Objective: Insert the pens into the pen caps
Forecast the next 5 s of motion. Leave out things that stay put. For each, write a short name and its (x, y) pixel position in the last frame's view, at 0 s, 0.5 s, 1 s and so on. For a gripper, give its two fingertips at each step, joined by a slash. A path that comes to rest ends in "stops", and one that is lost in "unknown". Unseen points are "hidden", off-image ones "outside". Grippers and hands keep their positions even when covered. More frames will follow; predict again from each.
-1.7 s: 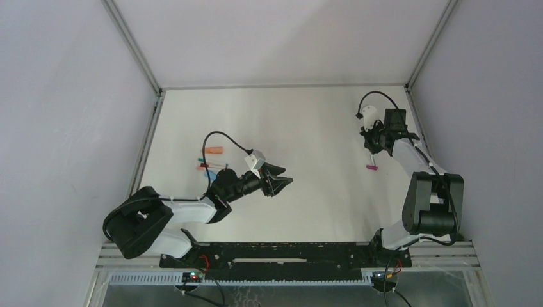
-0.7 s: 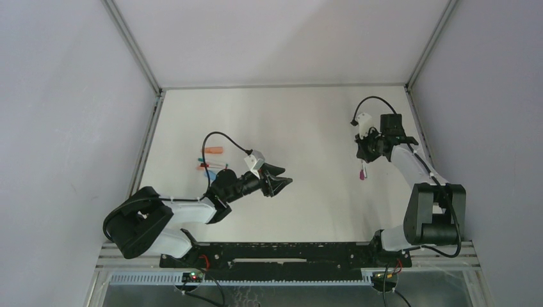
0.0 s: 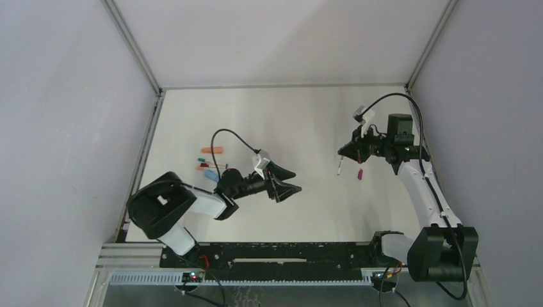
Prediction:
white pen: (340, 165) (321, 169) (309, 167) (298, 164) (288, 164) (288, 164) (288, 164) (288, 164) (287, 164) (279, 162) (270, 159)
robot's left gripper: (295, 175)/(300, 188) (316, 175)/(319, 186) (320, 180)/(320, 180) (299, 176)/(299, 176) (292, 173)/(292, 174) (292, 173)/(292, 174) (292, 173)/(292, 174) (292, 173)/(292, 174) (292, 174)/(292, 174) (282, 172)/(282, 172) (276, 169)/(276, 169)
robot's right gripper: (339, 150)/(339, 150) (316, 160)/(316, 160) (314, 162)/(315, 160) (343, 170)/(349, 147) (368, 178)/(362, 166) (365, 178)/(359, 170) (363, 176)/(358, 171) (360, 178)/(355, 172) (357, 177)/(357, 177) (335, 183)/(334, 182) (331, 172)/(323, 167)

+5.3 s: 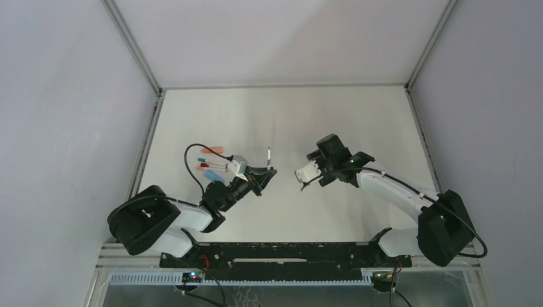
white pen: (269, 159) (266, 159) (266, 159) (266, 159) (266, 159) (268, 159) (275, 161) (284, 165) (296, 171) (310, 186) (316, 185)
magenta pen cap: hidden (327, 175) (327, 175) (327, 174) (323, 173) (322, 174) (322, 174) (323, 173) (327, 171) (325, 165) (322, 160)
robot's left gripper: (274, 169)/(274, 170) (272, 168)/(272, 168) (272, 168)/(272, 169) (272, 169)/(272, 169) (272, 169)/(272, 169) (272, 169)/(272, 169) (280, 172)/(280, 173) (287, 177)/(287, 177) (301, 183)/(301, 184) (315, 199)/(316, 199) (321, 198)/(321, 198)
robot's right gripper: (334, 166)/(327, 149) (324, 167)/(338, 165) (325, 167)/(333, 169) (325, 172)/(331, 173) (321, 170)/(326, 170) (320, 171)/(323, 170) (321, 171)/(322, 171) (322, 171)/(322, 171) (328, 167)/(328, 167) (325, 161)/(325, 161) (322, 155)/(322, 155)

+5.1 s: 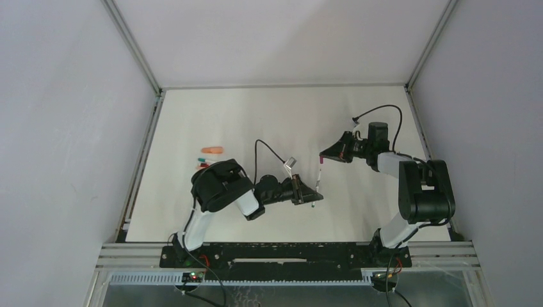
white pen: (317, 185) (316, 184) (316, 183) (316, 183) (315, 182) (314, 181) (312, 179) (308, 177) stops
magenta pen cap: (322, 159) (320, 160) (319, 161) (319, 161) (318, 162) (316, 162) (314, 163) (311, 165) (308, 166) (310, 173) (309, 172)
robot's left gripper: (322, 198)/(322, 198) (322, 195)/(322, 195) (321, 194)/(321, 194) (321, 194)/(321, 194) (320, 193)/(321, 193) (319, 191)/(319, 191) (320, 181)/(320, 181) (317, 169)/(318, 169) (305, 174)/(305, 175) (309, 193)/(309, 193) (306, 187)/(306, 187)
robot's right gripper: (322, 154)/(322, 154) (321, 155)/(321, 155) (319, 156)/(319, 156) (319, 156)/(319, 156) (318, 157)/(318, 157) (316, 158)/(316, 158) (315, 154)/(315, 154) (314, 150)/(319, 148) (325, 164)/(329, 141) (318, 185)/(316, 163) (314, 187)/(313, 170)

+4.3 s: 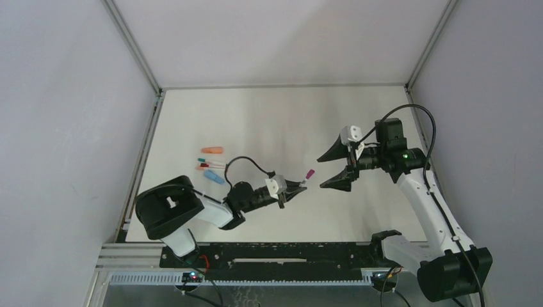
white pen: (305, 179) (305, 178) (304, 176) (303, 176) (300, 177) (294, 178) (285, 184) (279, 184) (278, 183) (283, 184) (296, 183)
magenta pen cap: (310, 174) (309, 173) (309, 171) (308, 171) (305, 171) (300, 171) (291, 177) (286, 177) (285, 176) (288, 176) (299, 176)
robot's left gripper: (305, 186)/(306, 187) (307, 189)/(307, 189) (302, 181)/(302, 182) (300, 180)/(301, 181) (299, 180)/(300, 181) (294, 181)/(294, 182) (283, 185)/(283, 186) (279, 186)/(279, 187) (287, 191)/(288, 192) (283, 187)/(283, 187) (304, 188)/(304, 189)
robot's right gripper: (321, 184)/(319, 160) (315, 188)/(313, 171) (311, 183)/(312, 165) (307, 175)/(310, 162) (307, 168)/(307, 167) (298, 169)/(299, 168) (289, 176)/(289, 176) (287, 176)/(287, 176) (285, 177)/(285, 177) (286, 174)/(286, 173) (310, 183)/(309, 168)

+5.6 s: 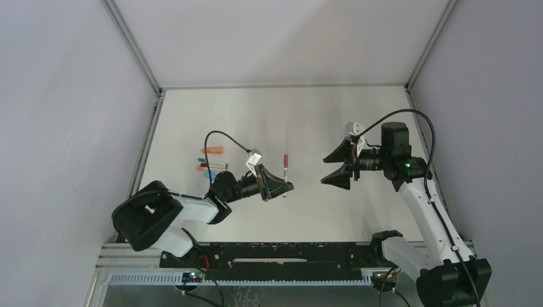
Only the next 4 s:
white pen: (285, 178) (256, 173) (234, 176) (211, 179) (215, 182) stops
magenta pen cap: (286, 160) (254, 157) (225, 164) (197, 170) hidden (204, 176) hidden hidden (204, 176)
robot's left gripper: (292, 185)/(292, 186) (264, 179)/(264, 179) (232, 174)/(233, 173) (217, 184)/(217, 183) (214, 190)/(219, 181) (214, 188)/(223, 176) (237, 176)/(246, 168) (220, 148)/(236, 149) (192, 143)/(214, 148)
robot's right gripper: (322, 179)/(324, 160) (322, 175)/(326, 156) (322, 175)/(327, 156) (322, 174)/(327, 156) (322, 174)/(327, 156) (322, 174)/(328, 155) (334, 159)/(349, 141) (350, 136)/(375, 124) (376, 108)/(408, 101)

